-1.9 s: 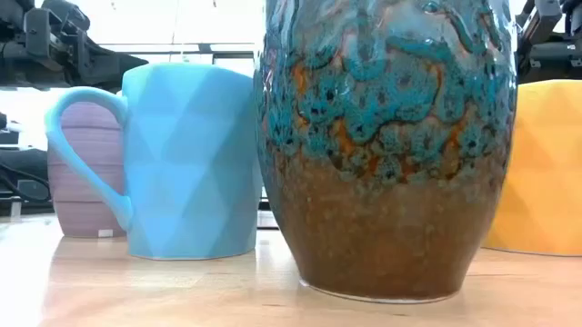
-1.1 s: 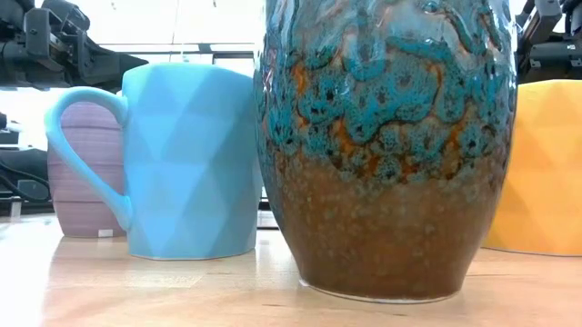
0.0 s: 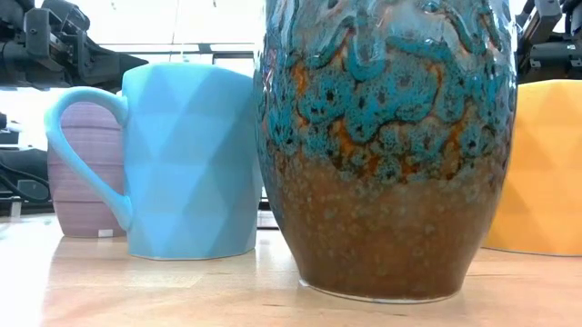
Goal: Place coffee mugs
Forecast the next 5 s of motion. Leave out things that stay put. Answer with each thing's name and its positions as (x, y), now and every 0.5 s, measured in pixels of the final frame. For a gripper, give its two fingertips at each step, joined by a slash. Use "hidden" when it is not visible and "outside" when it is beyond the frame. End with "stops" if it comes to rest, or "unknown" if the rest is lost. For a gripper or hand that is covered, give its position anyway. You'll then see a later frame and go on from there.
robot's left gripper: (154, 72)/(150, 67) (154, 72)/(150, 67) (154, 54)/(150, 46) (163, 74)/(160, 66) (181, 102)/(181, 95) (203, 121)/(204, 117) (212, 148)/(216, 143) (201, 175)/(202, 175) (204, 149)/(203, 149) (228, 103)/(228, 103) (261, 97)/(261, 97)
robot's right gripper: (445, 60)/(443, 64) (445, 60)/(443, 64) (444, 59)/(443, 63) (444, 45)/(443, 50) (443, 41)/(442, 45) (426, 48)/(426, 52) (419, 55)/(418, 62) (420, 54)/(417, 61) (420, 54)/(417, 61) (421, 59)/(418, 66) (418, 66)/(416, 71)

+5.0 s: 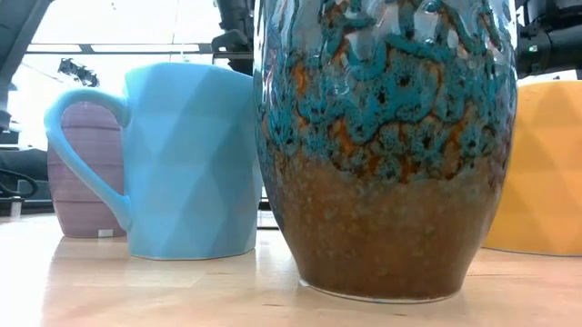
robot's left gripper: (261, 97)/(261, 97) (271, 105)/(271, 105) (275, 105)/(273, 105) (283, 103)/(278, 104) (284, 103)/(277, 105) (285, 102)/(278, 105) (285, 102)/(278, 105) (282, 103)/(277, 106) stops

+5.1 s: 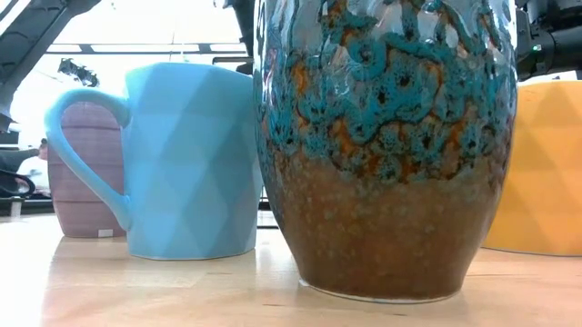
robot's left gripper: (278, 102)/(275, 105) (281, 100)/(279, 103) (284, 98)/(284, 101) (286, 94)/(284, 99) (284, 63)/(283, 66) (232, 36)/(233, 23) outside (151, 42)/(151, 19) (93, 35)/(108, 3) (121, 18)/outside (157, 48)/(171, 7)
robot's right gripper: (421, 66)/(417, 72) (421, 66)/(417, 72) (421, 64)/(417, 70) (421, 63)/(417, 70) (421, 63)/(417, 69) (416, 38)/(413, 41) (410, 36)/(409, 37) (414, 46)/(410, 50) (426, 48)/(418, 56) (436, 35)/(425, 44) (432, 36)/(422, 45)

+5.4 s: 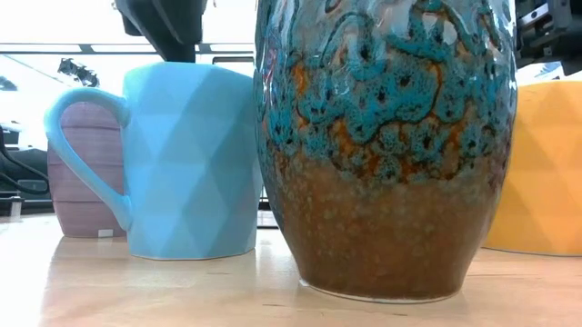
light blue faceted mug: (173, 161) (171, 161) (149, 159) (172, 103) (208, 35) hidden hidden hidden hidden hidden hidden
robot's left gripper: (187, 73)/(189, 42) (172, 112)/(157, 89) (163, 138)/(155, 129) (91, 43)/(86, 38) outside outside outside (274, 40)/(272, 40) (265, 74)/(264, 73) (259, 98)/(258, 98) (267, 103)/(263, 103)
robot's right gripper: (430, 41)/(420, 50) (430, 43)/(419, 52) (430, 44)/(419, 53) (430, 42)/(420, 52) (430, 43)/(420, 52) (434, 56)/(423, 65) (428, 51)/(419, 62) (416, 58)/(411, 66) (413, 66)/(409, 74) (412, 63)/(408, 71) (411, 60)/(408, 68)

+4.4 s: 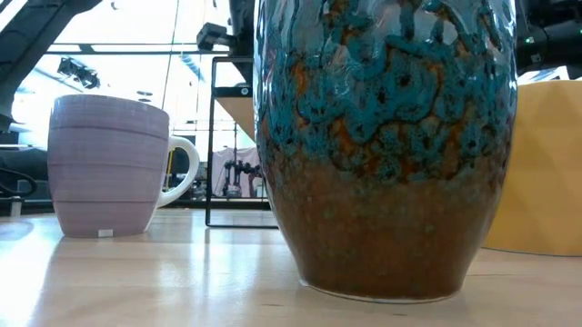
robot's left gripper: (258, 92)/(257, 92) (263, 102)/(261, 102) (273, 104)/(265, 104) (273, 104)/(264, 105) (275, 100)/(261, 101) (280, 64)/(266, 66) (261, 25)/(255, 14) outside outside outside outside
robot's right gripper: (412, 63)/(408, 71) (411, 60)/(408, 68) (411, 59)/(408, 67) (411, 58)/(408, 67) (411, 57)/(407, 66) (410, 54)/(407, 62) (409, 49)/(406, 57) (410, 44)/(406, 50) (409, 28)/(405, 34) (414, 17)/(408, 26) (418, 22)/(410, 31)

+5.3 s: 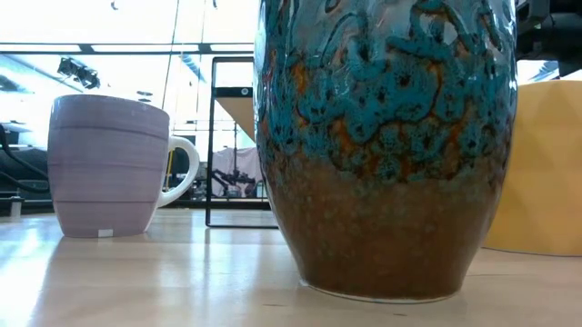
white mug with dark pattern: hidden hidden hidden (189, 0) (242, 2) (256, 38) (257, 65) (260, 73) (261, 77) (264, 79) (267, 82)
robot's left gripper: outside outside outside outside outside (272, 16)/(273, 15) (276, 48)/(277, 48) (278, 58)/(278, 57) (277, 65)/(278, 64) stops
robot's right gripper: (417, 23)/(410, 32) (417, 22)/(410, 31) (417, 22)/(410, 32) (417, 23)/(410, 33) (418, 30)/(410, 39) (419, 36)/(411, 45) (420, 41)/(412, 50) stops

